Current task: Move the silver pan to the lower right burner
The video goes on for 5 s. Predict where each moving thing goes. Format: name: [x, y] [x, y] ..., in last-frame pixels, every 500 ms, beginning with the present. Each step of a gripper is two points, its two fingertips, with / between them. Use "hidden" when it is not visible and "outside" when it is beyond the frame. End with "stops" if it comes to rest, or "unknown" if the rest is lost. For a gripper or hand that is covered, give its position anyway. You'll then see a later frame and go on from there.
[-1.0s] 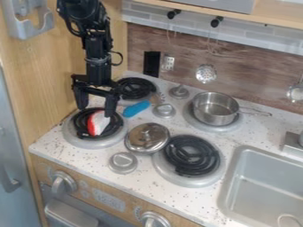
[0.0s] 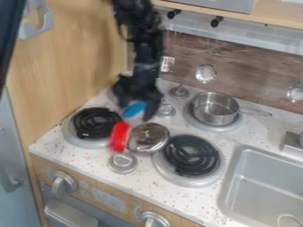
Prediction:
silver pan: [217, 109] [217, 109] [217, 109] [217, 109] [216, 108] [214, 108] [212, 107] [205, 113] [202, 109] [196, 130] [192, 139]
black robot gripper: [123, 106]/[146, 120] [153, 110]/[174, 125] [181, 111]/[199, 127] [203, 104]/[222, 120] [209, 104]/[225, 120] [213, 109]/[223, 123] [217, 114]/[222, 125] [211, 121]/[216, 131] [210, 117]/[214, 127] [206, 143]/[210, 154] [201, 152]/[205, 163]

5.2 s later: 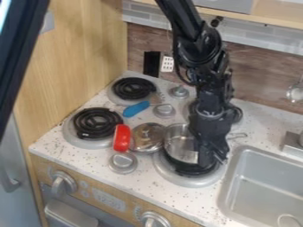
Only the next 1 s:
silver pan: [190, 143] [189, 145] [186, 153]
black robot gripper: [199, 156]/[203, 167] [198, 160]/[202, 172] [188, 165]/[199, 182]

